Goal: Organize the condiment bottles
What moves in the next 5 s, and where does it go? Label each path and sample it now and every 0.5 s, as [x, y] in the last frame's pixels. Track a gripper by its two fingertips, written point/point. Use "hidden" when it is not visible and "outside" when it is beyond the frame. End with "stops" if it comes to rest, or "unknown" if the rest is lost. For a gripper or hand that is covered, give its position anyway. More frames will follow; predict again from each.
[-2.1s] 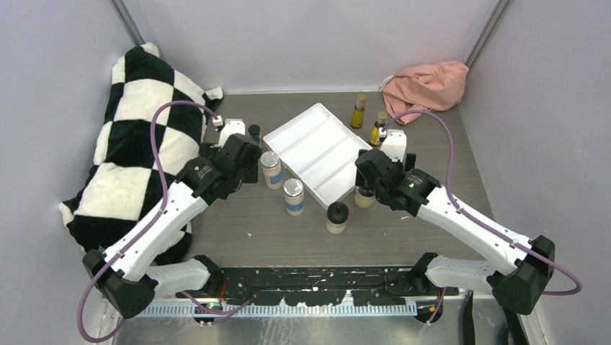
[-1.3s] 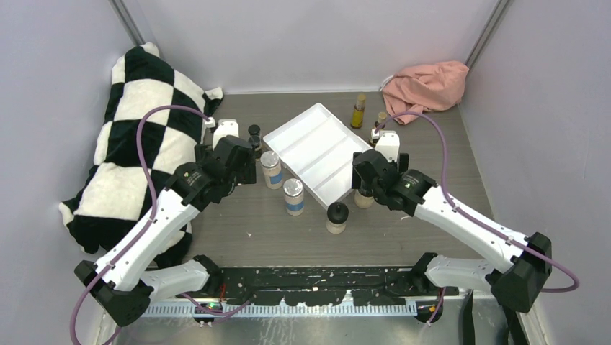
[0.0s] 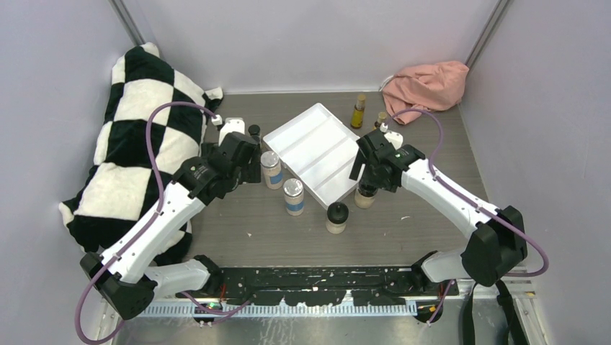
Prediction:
black-capped beige spice jar: [366, 193] [366, 193] [365, 193] [365, 192] [365, 192] [365, 194] [366, 189] [367, 178] [366, 169] [365, 160] [366, 158]
robot's right gripper: [357, 178]/[382, 186] [356, 181]/[379, 188] [357, 182]/[378, 189] [358, 183]/[377, 189] [358, 183]/[377, 189] [358, 187]/[378, 192] [359, 177]/[379, 182] [359, 165]/[379, 170] [357, 157]/[377, 162] [358, 150]/[377, 155] [360, 147]/[378, 153]

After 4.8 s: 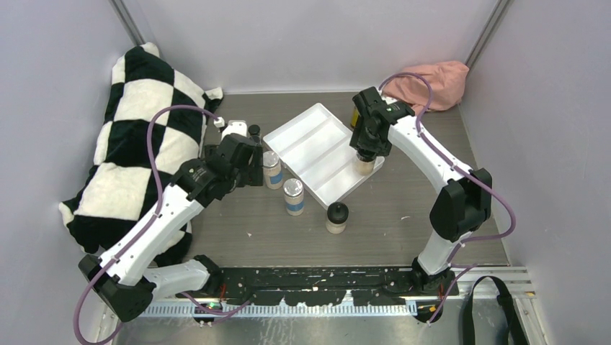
robot's left gripper: [225, 173]/[256, 174] [227, 173]/[258, 174] [228, 174]/[258, 176] [228, 174]/[259, 176] [228, 175]/[259, 177] [228, 175]/[259, 177] [228, 175]/[260, 177] [226, 176]/[259, 177] [225, 174]/[258, 174] [227, 171]/[260, 171] [236, 169]/[268, 170]
robot's right gripper: [359, 148]/[378, 154] [359, 146]/[377, 151] [357, 148]/[375, 154] [357, 147]/[375, 152] [357, 149]/[374, 154] [356, 148]/[375, 154] [354, 148]/[378, 154] [359, 147]/[384, 152] [359, 179]/[383, 181] [360, 201]/[382, 199] [347, 218]/[366, 211]

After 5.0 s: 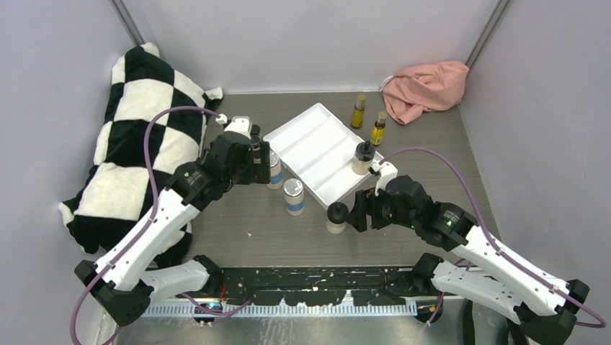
black-capped beige spice jar: [337, 217] [337, 217] [337, 217] [337, 217] [337, 217] [337, 217] [337, 217] [336, 217] [336, 214] [333, 203] [338, 184]
robot's left gripper: [236, 168]/[268, 169] [236, 170]/[268, 170] [230, 179]/[261, 178] [230, 179]/[261, 178] [230, 179]/[261, 178] [232, 179]/[263, 178] stops
robot's right gripper: [347, 219]/[365, 211] [338, 230]/[356, 220] [338, 226]/[359, 213] [332, 222]/[356, 208] [327, 222]/[352, 207] [328, 215]/[352, 202] [325, 215]/[347, 203] [327, 214]/[345, 204] [329, 212]/[346, 202] [323, 198]/[341, 189] [329, 177]/[348, 171]

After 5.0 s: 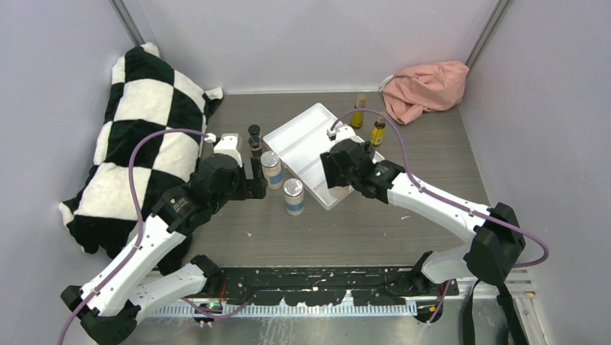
black-capped beige spice jar: [339, 182] [336, 172] [336, 170] [336, 169] [339, 176] stops
robot's right gripper: [329, 176]/[348, 169] [327, 165]/[345, 160] [327, 161]/[345, 156] [327, 162]/[345, 157] [333, 168]/[351, 163] [333, 172]/[351, 167] [329, 172]/[346, 167] [323, 176]/[347, 169] [320, 162]/[345, 155] [315, 156]/[340, 146] [305, 171]/[329, 157]

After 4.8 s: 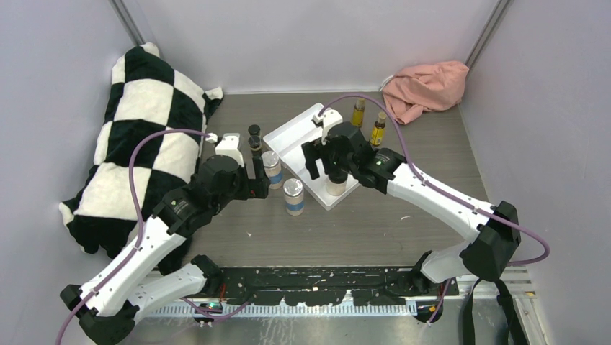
blue-label shaker with silver lid: [294, 196] [294, 196] [294, 196] [294, 196] [294, 196] [294, 191] [298, 176] [314, 146] [330, 129] [343, 126] [351, 129]
robot's right gripper: [307, 166]/[331, 153] [298, 182]/[321, 167] [292, 199]/[312, 182] [287, 202]/[307, 184] [282, 197]/[299, 182] [286, 193]/[299, 181] [282, 176]/[297, 164] [303, 146]/[320, 138] [320, 121]/[338, 116] [337, 116]/[355, 113] [343, 123]/[360, 120]

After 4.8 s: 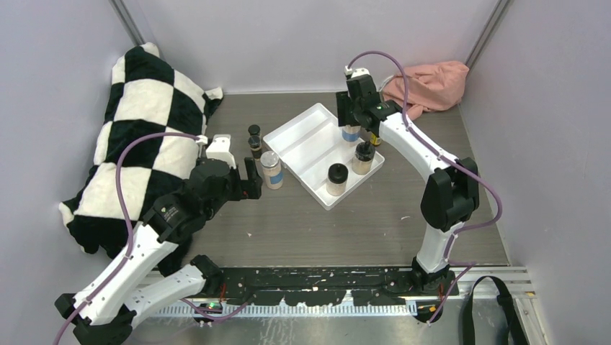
robot's right gripper: [343, 119]/[360, 116] [344, 125]/[361, 123] [344, 125]/[360, 124] [341, 125]/[362, 123] [338, 121]/[363, 119] [313, 117]/[338, 109] [284, 149]/[307, 135] [269, 173]/[289, 158] [265, 173]/[284, 157] [261, 171]/[280, 155] [260, 170]/[277, 156]

